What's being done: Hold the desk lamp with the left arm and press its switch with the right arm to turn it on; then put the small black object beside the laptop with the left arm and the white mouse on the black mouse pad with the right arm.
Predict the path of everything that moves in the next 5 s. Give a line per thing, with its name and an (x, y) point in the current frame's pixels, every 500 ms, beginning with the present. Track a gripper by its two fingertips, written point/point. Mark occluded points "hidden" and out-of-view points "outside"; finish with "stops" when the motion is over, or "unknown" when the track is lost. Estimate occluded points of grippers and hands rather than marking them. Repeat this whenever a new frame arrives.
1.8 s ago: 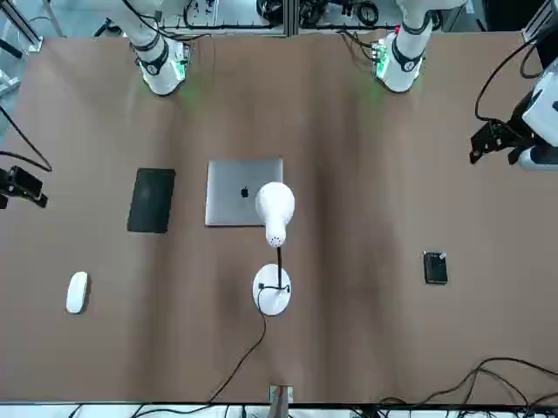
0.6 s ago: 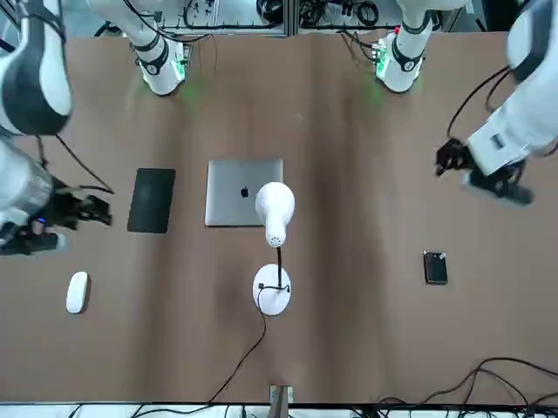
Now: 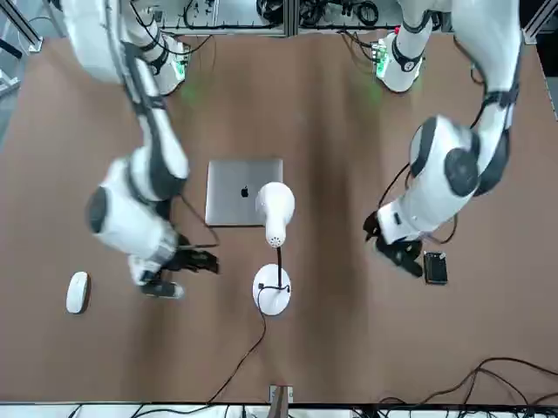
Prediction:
left gripper: (217, 273)/(218, 266) (244, 282)/(247, 270) (254, 278)/(257, 267) (261, 280)/(264, 269) (259, 288)/(262, 279) stops
right gripper: (364, 233)/(367, 241) (316, 249)/(319, 260) (299, 259)/(304, 272) (287, 265)/(299, 286) (281, 265)/(301, 295) (276, 266)/(293, 294) (276, 269)/(290, 294) (276, 274)/(285, 293) (277, 280)/(282, 293) stops

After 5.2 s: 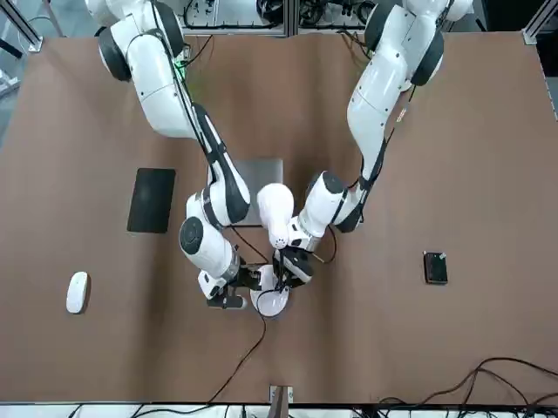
left gripper: (259, 290)/(262, 281) (259, 290)/(262, 282) (259, 290)/(262, 282) (258, 290)/(262, 281) (255, 288)/(259, 280) (252, 287)/(256, 279) (228, 295)/(230, 285) (163, 305)/(165, 295) (98, 306)/(100, 296) (70, 297)/(88, 291) (66, 294)/(88, 290)
right gripper: (276, 282)/(280, 291) (276, 282)/(280, 291) (276, 282)/(280, 291) (276, 282)/(280, 291) (276, 282)/(280, 291) (276, 282)/(280, 291) (274, 280)/(282, 292) (276, 273)/(295, 293) (291, 268)/(313, 286) (320, 268)/(337, 280) (360, 264)/(377, 268)

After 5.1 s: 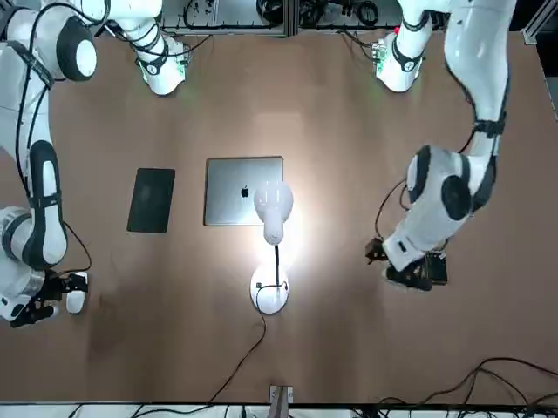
white computer mouse: (77, 292) (77, 292) (77, 292) (79, 291) (84, 287) (92, 279) (110, 254) (130, 221) (140, 206) (141, 203) (142, 203)
small black rectangular device: (435, 267) (435, 267) (435, 267) (435, 267) (436, 267) (436, 268) (432, 268) (406, 258) (346, 223) (313, 200) (312, 199)
left gripper: (66, 293)/(88, 290) (65, 292)/(89, 290) (66, 292)/(89, 289) (68, 291)/(89, 289) (73, 287)/(94, 285) (80, 278)/(102, 277) (99, 253)/(120, 252) (120, 219)/(141, 219) (130, 204)/(149, 204) (129, 201)/(147, 201) (114, 202)/(128, 200)
right gripper: (368, 263)/(385, 266) (416, 264)/(440, 265) (422, 270)/(447, 271) (424, 269)/(446, 270) (424, 269)/(447, 270) (424, 269)/(447, 270) (420, 268)/(444, 269) (394, 258)/(417, 260) (335, 223)/(356, 226) (303, 200)/(324, 203) (303, 199)/(325, 202)

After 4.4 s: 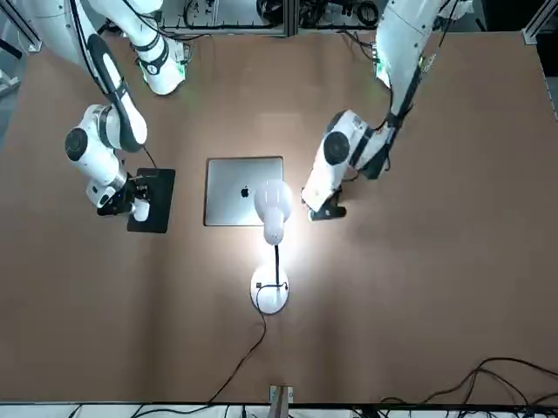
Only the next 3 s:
left gripper: (132, 201)/(151, 201) (117, 202)/(132, 200) (103, 202)/(113, 199) (88, 203)/(94, 199) (71, 206)/(77, 200) (54, 208)/(59, 202) (51, 209)/(56, 202)
right gripper: (303, 200)/(323, 203) (303, 199)/(325, 202) (303, 199)/(326, 201) (303, 198)/(328, 200) (357, 204)/(375, 203) (411, 210)/(421, 205) (442, 183)/(449, 176)

